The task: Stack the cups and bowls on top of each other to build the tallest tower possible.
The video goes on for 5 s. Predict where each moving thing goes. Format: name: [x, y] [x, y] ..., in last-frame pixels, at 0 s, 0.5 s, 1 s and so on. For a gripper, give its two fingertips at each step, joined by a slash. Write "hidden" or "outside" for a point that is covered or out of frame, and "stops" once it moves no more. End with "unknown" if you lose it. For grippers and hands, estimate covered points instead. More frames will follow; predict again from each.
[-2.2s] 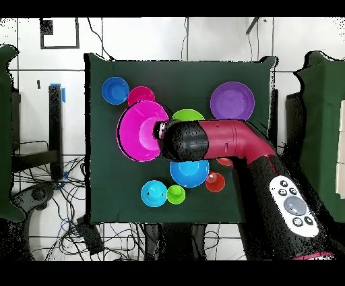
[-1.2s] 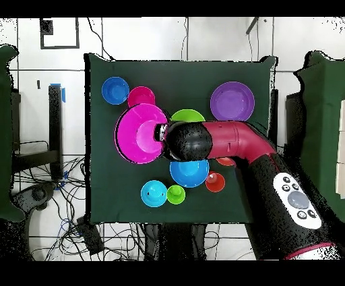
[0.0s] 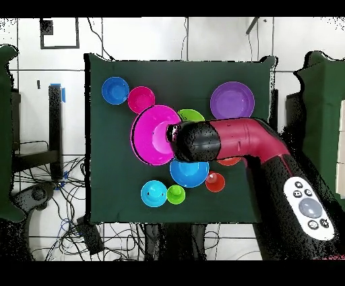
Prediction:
large magenta bowl: [157, 135] [177, 131] [185, 125] [187, 123] stops
gripper: [183, 131]/[183, 131] [203, 127]/[203, 127] [210, 121]/[210, 121] [211, 118]/[211, 118] stops

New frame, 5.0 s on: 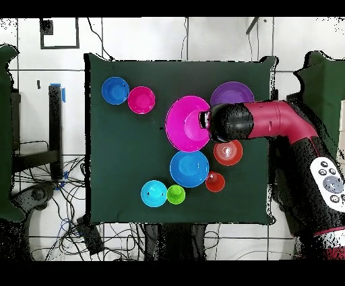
gripper: [213, 117]/[213, 117] [214, 117]/[214, 117] [214, 117]/[214, 117] [214, 116]/[214, 116] [214, 116]/[214, 116] [215, 116]/[215, 116] [214, 116]/[215, 116] [209, 116]/[220, 115] [208, 116]/[219, 115] [208, 116]/[219, 116] [198, 118]/[209, 115]

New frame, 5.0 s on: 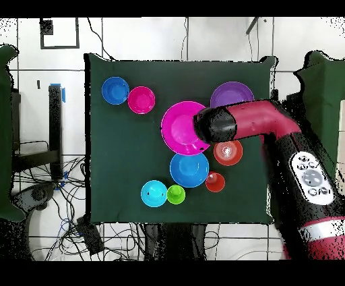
large magenta bowl: [187, 128] [188, 128] [189, 128] [190, 129] [192, 127] [196, 122] [200, 119] [201, 118] [198, 122] [196, 132] [199, 132]
gripper: [204, 119]/[215, 116] [166, 117]/[176, 114] [156, 115]/[167, 114] [168, 116]/[178, 116] [169, 114]/[179, 114] [172, 113]/[182, 114] [180, 110]/[180, 110] [181, 110]/[181, 110] [173, 113]/[173, 113] [177, 117]/[177, 117] [179, 116]/[179, 116]

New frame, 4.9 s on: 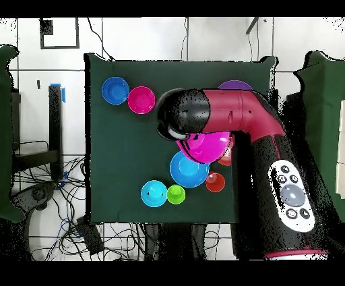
large magenta bowl: [203, 133] [186, 131] [174, 129] [166, 128] [161, 129] [161, 130] [158, 132] [152, 135] [146, 136] [142, 137] [139, 138]
gripper: [181, 117]/[181, 117] [166, 119]/[166, 119] [154, 121]/[154, 121] [147, 121]/[147, 121] [135, 124]/[135, 124] [134, 125]/[134, 125] [136, 126]/[136, 126] [129, 128]/[129, 128] [119, 131]/[119, 131] [110, 132]/[110, 132] [110, 131]/[110, 131]

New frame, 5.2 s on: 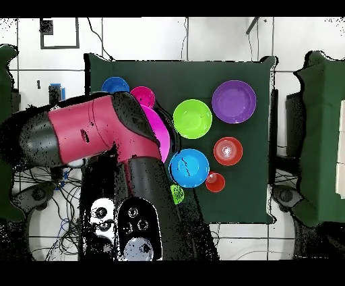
large magenta bowl: [137, 139] [142, 138] [148, 135] [150, 130] [143, 132] [128, 138] [124, 146] stops
gripper: [109, 131]/[109, 131] [115, 128]/[115, 128] [123, 119]/[123, 119] [125, 117]/[125, 117] [123, 120]/[130, 121] [120, 119]/[133, 121] [120, 119]/[133, 121] [125, 120]/[138, 122] [137, 118]/[147, 117] [149, 118]/[158, 117] [161, 118]/[171, 118]

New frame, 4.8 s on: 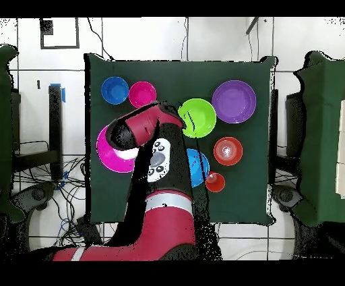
gripper: [156, 118]/[166, 118] [170, 117]/[180, 118] [179, 111]/[190, 112] [174, 106]/[185, 106] [173, 103]/[183, 104] [180, 102]/[180, 102] [179, 100]/[179, 100] [172, 100]/[173, 100] [165, 98]/[175, 100] [168, 100]/[178, 102] [170, 102]/[181, 105]

